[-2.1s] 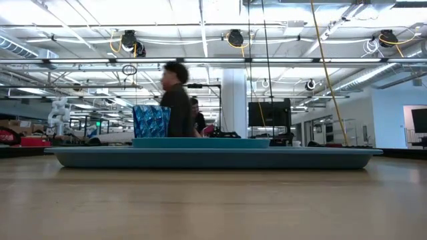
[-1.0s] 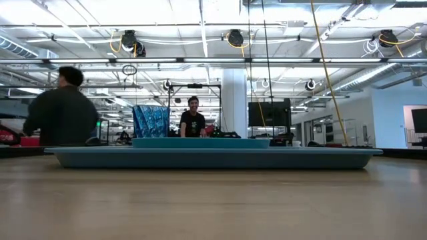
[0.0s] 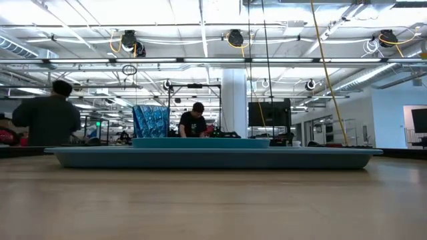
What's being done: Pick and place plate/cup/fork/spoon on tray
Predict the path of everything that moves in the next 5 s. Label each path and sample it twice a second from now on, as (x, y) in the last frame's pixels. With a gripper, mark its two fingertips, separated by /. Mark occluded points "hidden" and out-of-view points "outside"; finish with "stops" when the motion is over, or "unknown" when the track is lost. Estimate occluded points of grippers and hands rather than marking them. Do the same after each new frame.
fork with teal handle: hidden hidden hidden hidden (388, 122) (375, 124) (352, 127) (335, 132) (320, 137) (308, 140) (304, 141)
robot's right gripper: outside outside outside outside (411, 112)/(411, 112) (347, 115)/(347, 115) (330, 115)/(331, 115) (326, 129)/(326, 129) (315, 130)/(315, 130) (301, 135)/(301, 135) (299, 139)/(299, 139)

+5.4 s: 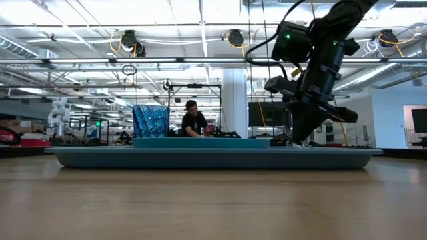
fork with teal handle: (300, 142) (299, 141) (298, 141) (298, 141) (299, 141) (303, 145) (301, 150) (298, 151) stops
robot's right gripper: (297, 138)/(297, 138) (295, 137)/(295, 137) (294, 137)/(294, 137) (293, 137)/(293, 137) (297, 138)/(298, 138) (304, 142)/(304, 142) (303, 150)/(303, 150) (301, 152)/(301, 152) (300, 152)/(301, 152) (297, 151)/(303, 153) (291, 131)/(296, 134)

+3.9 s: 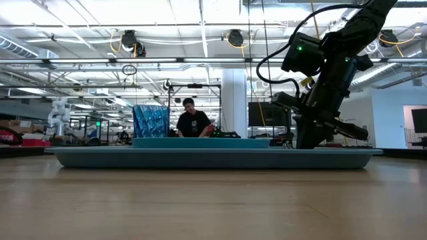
robot's left gripper: outside outside outside outside (68, 41)/(77, 36) (64, 82)/(76, 77) (68, 91)/(79, 87) (60, 104)/(72, 100) (44, 131)/(54, 131) (62, 140)/(71, 138) (68, 140)/(77, 138)
robot's right gripper: (301, 152)/(301, 152) (297, 151)/(303, 153) (292, 140)/(298, 142) (314, 120)/(319, 123) (340, 126)/(346, 128) (353, 142)/(359, 144) (351, 142)/(357, 143) (346, 139)/(352, 141) (348, 139)/(354, 142) (342, 139)/(348, 142) (347, 147)/(352, 150)

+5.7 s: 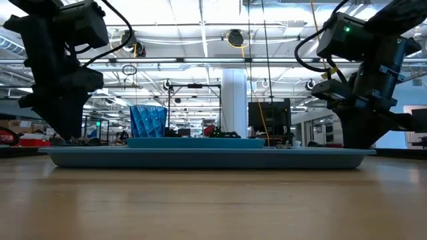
robot's left gripper: (70, 139)/(79, 138) (125, 40)/(127, 32) outside outside outside (104, 22)/(104, 22) (103, 46)/(103, 45) (106, 51)/(106, 50) stops
robot's right gripper: (347, 146)/(353, 149) (360, 108)/(363, 111) (361, 73)/(361, 73) (351, 44)/(351, 44) (346, 31)/(346, 31) (351, 59)/(351, 59) (338, 69)/(338, 69) stops

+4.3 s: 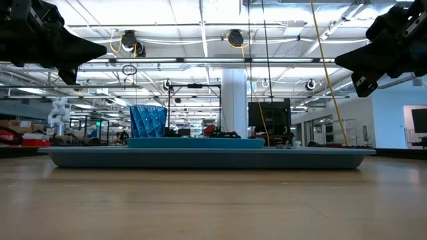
robot's left gripper: (106, 50)/(105, 50) (106, 50)/(105, 50) (106, 54)/(105, 53) (103, 41)/(103, 40) (95, 26)/(94, 25) stops

